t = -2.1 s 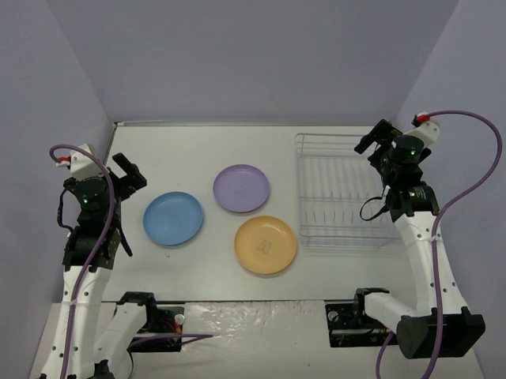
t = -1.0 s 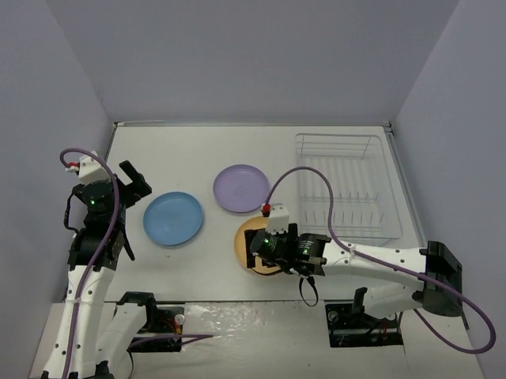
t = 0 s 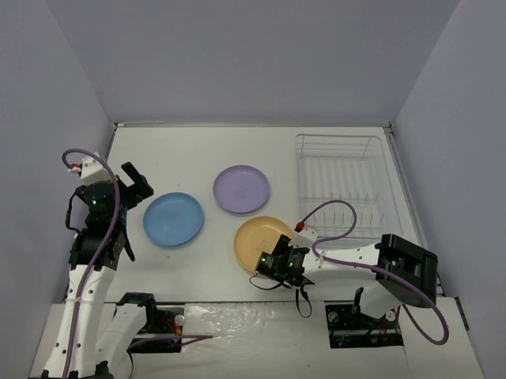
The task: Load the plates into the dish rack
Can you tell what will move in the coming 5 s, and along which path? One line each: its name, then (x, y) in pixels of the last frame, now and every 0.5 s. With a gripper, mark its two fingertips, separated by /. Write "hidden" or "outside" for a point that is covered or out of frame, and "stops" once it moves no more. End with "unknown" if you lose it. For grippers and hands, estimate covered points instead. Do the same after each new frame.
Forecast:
yellow plate: (266, 245) (253, 238) (245, 204) (317, 155) (336, 161) (374, 169) (374, 177) (373, 176) (364, 178) (363, 184) (364, 189)
white wire dish rack: (346, 189) (346, 189) (346, 189) (346, 189) (346, 189) (347, 190) (352, 195) (357, 200) (357, 201) (361, 202) (364, 206)
robot's right gripper: (280, 254)/(291, 259) (281, 254)/(281, 254) (274, 208)/(274, 208) (342, 147)/(342, 147) (343, 147)/(343, 147) (376, 157)/(376, 157) (373, 165)/(373, 165) (372, 164)/(372, 164) (363, 163)/(363, 163) (366, 173)/(366, 172) (366, 179)/(366, 179)

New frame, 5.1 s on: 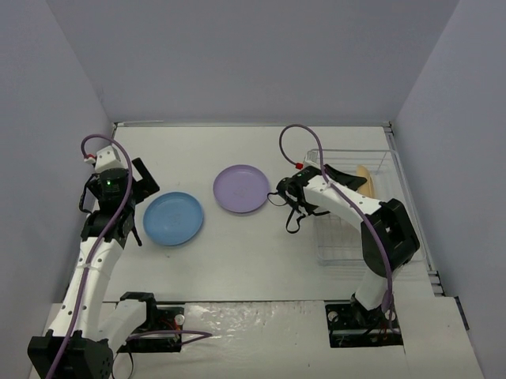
yellow plate: (364, 189) (361, 192) (357, 195) (356, 166) (360, 149) (369, 157) (369, 162) (372, 167) (370, 167) (365, 165) (353, 161)
white wire dish rack: (364, 206) (364, 206) (364, 206) (364, 206) (364, 206) (364, 206) (364, 206) (364, 206) (362, 205) (355, 200) (338, 189)
robot's left gripper: (122, 192)/(149, 178) (122, 192)/(149, 178) (121, 192)/(148, 178) (121, 192)/(148, 178) (142, 180)/(168, 170) (193, 172)/(220, 170) (255, 163)/(280, 167) (290, 171)/(315, 176) (305, 174)/(318, 176) (306, 164)/(306, 164) (286, 156)/(286, 156)
robot's right gripper: (366, 180)/(366, 179) (364, 178)/(365, 177) (360, 184)/(360, 184) (369, 166)/(369, 166) (395, 170)/(395, 170) (401, 189)/(401, 189) (401, 194)/(401, 194) (405, 199)/(405, 199) (403, 199)/(403, 199) (402, 197)/(402, 197) (384, 192)/(384, 192)

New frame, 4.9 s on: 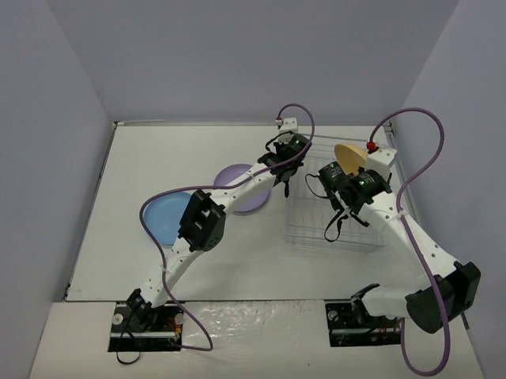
white wire dish rack: (342, 192) (332, 185) (332, 185) stops
robot's left gripper: (293, 156)/(293, 156) (281, 156)/(282, 156) (268, 145)/(294, 139) (237, 147)/(264, 143) (224, 152)/(252, 148) (220, 152)/(248, 147) (220, 153)/(247, 149) (214, 153)/(242, 150) (197, 160)/(226, 156) (186, 191)/(214, 187) (200, 195)/(225, 191)
robot's right gripper: (389, 194)/(389, 194) (385, 190)/(385, 190) (389, 193)/(389, 193) (381, 199)/(381, 199) (370, 203)/(377, 208) (346, 196)/(371, 210) (327, 187)/(357, 196) (310, 186)/(341, 187) (304, 189)/(334, 186) (293, 180)/(321, 178) (297, 180)/(326, 180)

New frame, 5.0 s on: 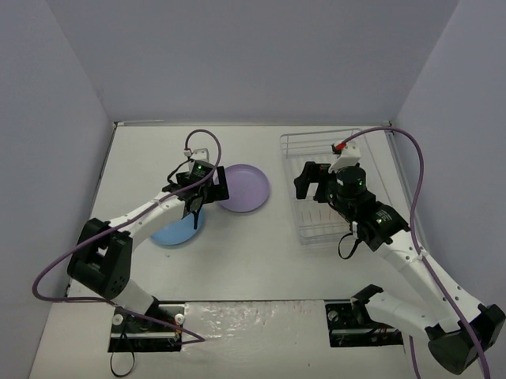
yellow plate: hidden hidden hidden hidden (356, 192) (356, 192) (356, 192) (356, 192) (356, 192) (357, 192) (368, 191)
purple plate: (241, 188) (241, 188) (245, 188) (238, 183) (233, 183) (232, 186) (246, 180) (294, 157) (316, 164) (330, 165) (330, 174)
robot's left gripper: (200, 195)/(225, 191) (212, 194)/(233, 190) (221, 194)/(223, 193) (215, 186)/(215, 186) (203, 184)/(203, 184) (202, 185)/(202, 185) (193, 186)/(217, 183) (170, 191)/(198, 185) (163, 194)/(190, 186) (153, 195)/(180, 185) (143, 197)/(169, 184)
robot's right gripper: (296, 181)/(325, 180) (305, 179)/(334, 180) (312, 180)/(342, 183) (303, 187)/(332, 187) (266, 195)/(292, 187) (255, 187)/(266, 184) (269, 177)/(270, 177) (317, 157)/(318, 157) (326, 168)/(327, 167) (342, 167)/(343, 167) (339, 170)/(340, 170)

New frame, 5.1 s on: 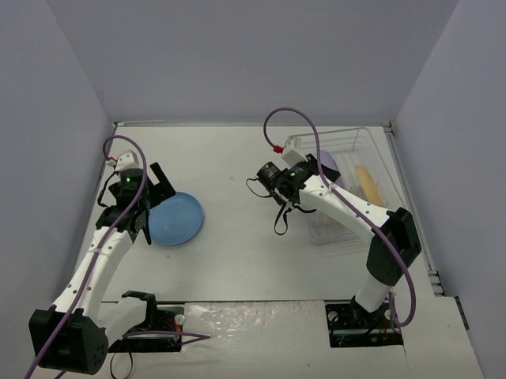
purple plate: (330, 176) (327, 190) (328, 195) stops
blue plate: (173, 218) (173, 218) (173, 218) (173, 218) (173, 218) (178, 201) (208, 187) (223, 194) (246, 187) (289, 162) (300, 170)
robot's left gripper: (144, 197)/(169, 184) (143, 198)/(169, 185) (141, 203)/(166, 189) (124, 228)/(146, 209) (136, 243)/(152, 226) (153, 216)/(153, 216) (177, 192)/(177, 192) (192, 196)/(192, 196) (177, 190)/(203, 186) (172, 194)/(198, 188) (173, 195)/(200, 189)
robot's right gripper: (337, 174)/(338, 174) (331, 186)/(332, 185) (327, 194)/(343, 186) (284, 182)/(312, 171) (271, 175)/(301, 167) (274, 177)/(305, 171) (245, 192)/(272, 182) (243, 187)/(247, 186) (277, 176)/(278, 176) (297, 161)/(298, 161) (306, 166)/(307, 165)

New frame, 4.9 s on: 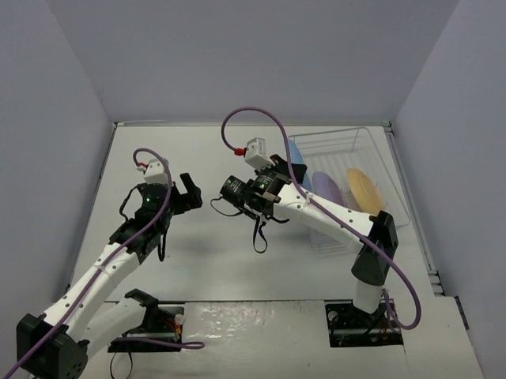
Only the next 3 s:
blue plate: (299, 170) (305, 171) (298, 182) (297, 184) (305, 194) (307, 200) hidden
robot's right gripper: (303, 166)/(304, 166) (309, 166)/(310, 165) (293, 174)/(294, 174) (290, 177)/(291, 176) (307, 184)/(307, 183) (303, 199)/(316, 190) (276, 190)/(303, 179)

